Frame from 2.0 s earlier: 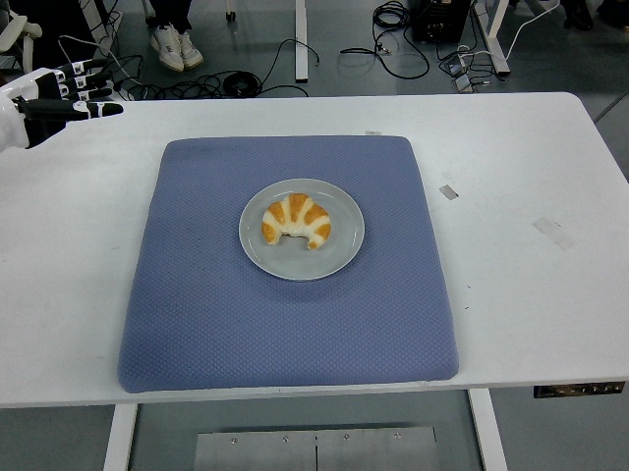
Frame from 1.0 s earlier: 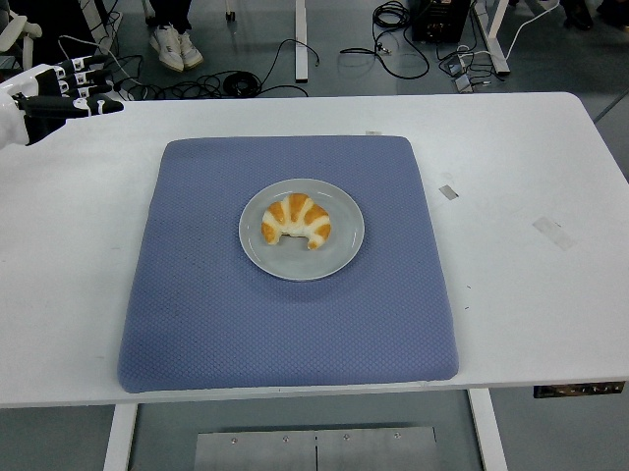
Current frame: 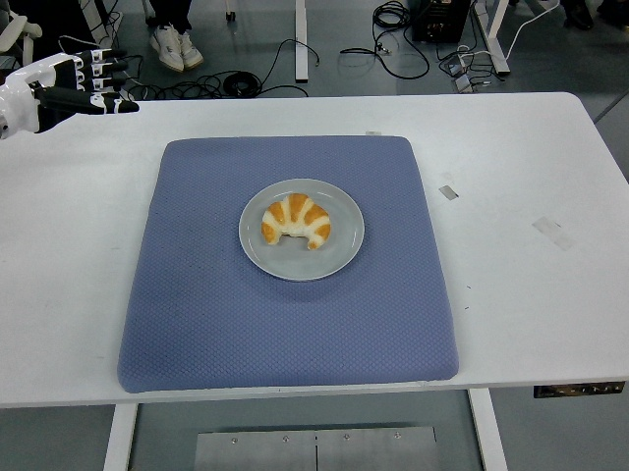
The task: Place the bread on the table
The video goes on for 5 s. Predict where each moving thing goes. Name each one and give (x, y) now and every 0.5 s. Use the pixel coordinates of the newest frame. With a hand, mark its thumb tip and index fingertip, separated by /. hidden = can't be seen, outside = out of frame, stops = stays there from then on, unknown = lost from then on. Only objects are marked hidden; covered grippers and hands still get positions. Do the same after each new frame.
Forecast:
black and white robot hand: (139, 107)/(126, 53) (179, 128)/(176, 65) (215, 130)/(222, 63) (239, 144)/(253, 76) (266, 175)/(289, 108) (290, 199)/(317, 131) (302, 218)/(332, 151) (305, 222)/(333, 154) (301, 225)/(331, 156) (293, 238)/(325, 171) (292, 248)/(323, 185)

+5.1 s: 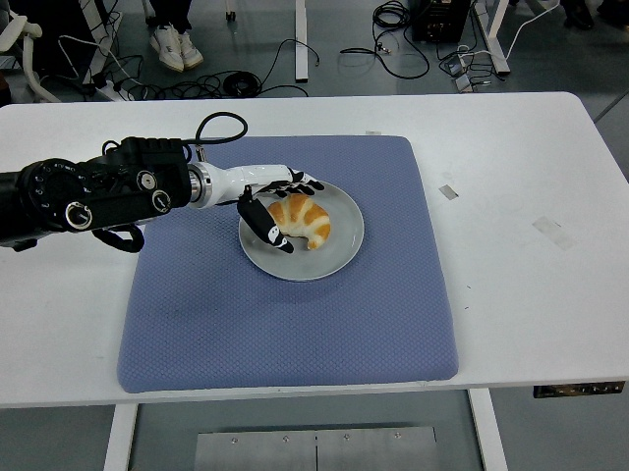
croissant bread: (296, 220) (296, 228) (296, 231) (291, 233) (271, 209) (238, 167) (185, 162) (165, 172) (168, 182) (190, 192) (192, 198)
black and white robot hand: (292, 250)/(323, 187) (293, 239)/(320, 199) (285, 240)/(311, 202) (286, 235)/(308, 207) (267, 208)/(286, 183) (232, 166)/(249, 139) (180, 161)/(194, 134) (160, 171)/(172, 145) (163, 181)/(175, 156) (185, 191)/(198, 162) (185, 199)/(197, 153)

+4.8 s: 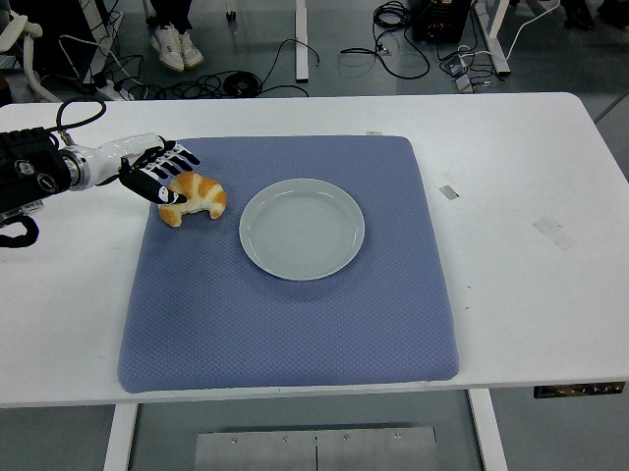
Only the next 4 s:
black and white robot hand: (186, 199)/(200, 163) (185, 197)/(192, 134) (191, 173)/(192, 109) (198, 146)/(191, 82) (189, 96)/(174, 35) (146, 59)/(117, 2) (151, 63)/(122, 9) (158, 76)/(133, 24) (165, 79)/(140, 27)

